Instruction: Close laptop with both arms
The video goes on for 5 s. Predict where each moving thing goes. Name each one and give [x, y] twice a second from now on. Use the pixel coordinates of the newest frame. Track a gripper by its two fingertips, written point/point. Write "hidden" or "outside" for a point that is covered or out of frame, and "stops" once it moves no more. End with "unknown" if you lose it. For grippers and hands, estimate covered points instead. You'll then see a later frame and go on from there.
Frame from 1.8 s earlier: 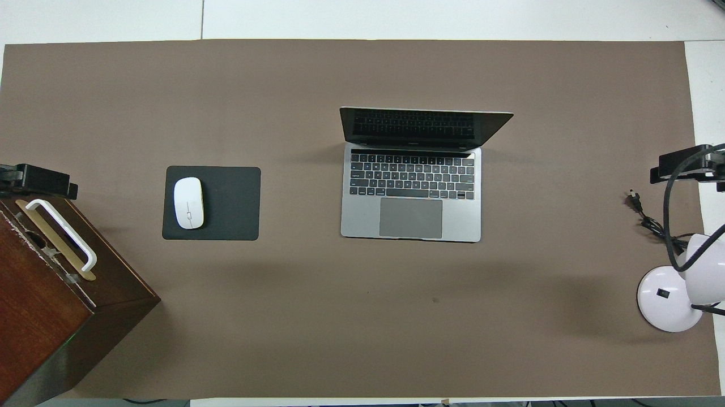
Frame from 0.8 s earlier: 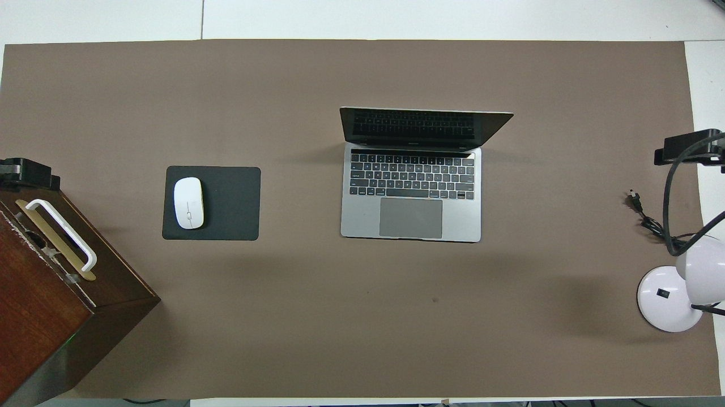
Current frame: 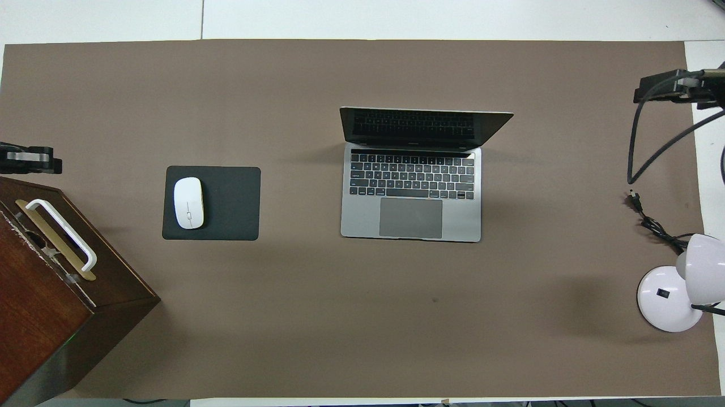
silver laptop: [415, 174] [415, 174] [415, 174] [415, 174] [415, 174] [415, 174] [415, 174] [415, 176] [414, 184] [413, 190] [413, 191]
robot's left gripper: [54, 164]/[54, 164] [132, 165]/[131, 165] [208, 181]/[208, 181] [267, 187]/[267, 187] [312, 197]/[311, 197] [327, 195]/[326, 195] [344, 206]/[344, 206] [352, 216]/[352, 216] stops
robot's right gripper: [698, 99]/[638, 94] [652, 40]/[595, 40] [540, 39]/[528, 39] [462, 62]/[461, 61] [435, 78]/[435, 78] [430, 85]/[430, 85] [429, 97]/[429, 97] [428, 105]/[428, 105] [433, 128]/[433, 128] [439, 157]/[438, 157] [436, 176]/[436, 176]

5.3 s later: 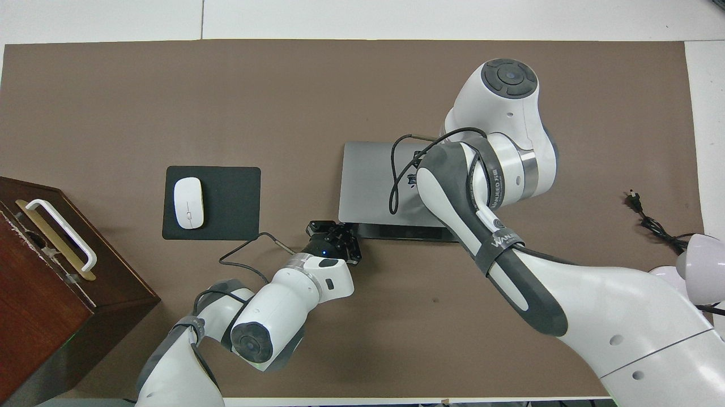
robot's left gripper: [351, 220]/[351, 219] [351, 220]/[351, 220] [351, 220]/[351, 220] [351, 220]/[351, 220] [351, 220]/[351, 220] [347, 222]/[347, 222] [318, 230]/[318, 230] [274, 241]/[273, 241] [231, 233]/[231, 233] [193, 230]/[160, 221] [125, 206]/[68, 201]
robot's right gripper: [435, 181]/[434, 181] [432, 183]/[432, 183] [432, 184]/[432, 184] [432, 184]/[432, 184] [451, 154]/[451, 154] [556, 89]/[550, 89] [665, 92]/[613, 92] [689, 127]/[625, 119] [680, 150]/[618, 142] [680, 150]/[618, 142] [702, 148]/[637, 141]

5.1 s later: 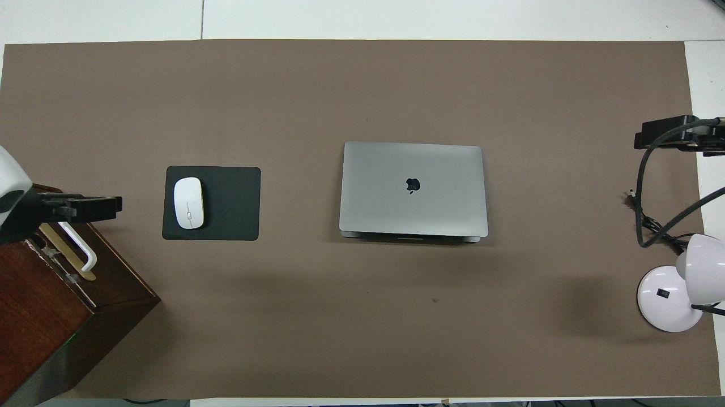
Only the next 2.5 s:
robot's left gripper: [116, 202]/[59, 199] [69, 173]/[7, 173] [76, 165]/[16, 165] stops
robot's right gripper: [704, 147]/[639, 141] [706, 146]/[641, 139] [694, 156]/[630, 150] [677, 181]/[616, 176] [677, 187]/[616, 182] [678, 187]/[616, 183]

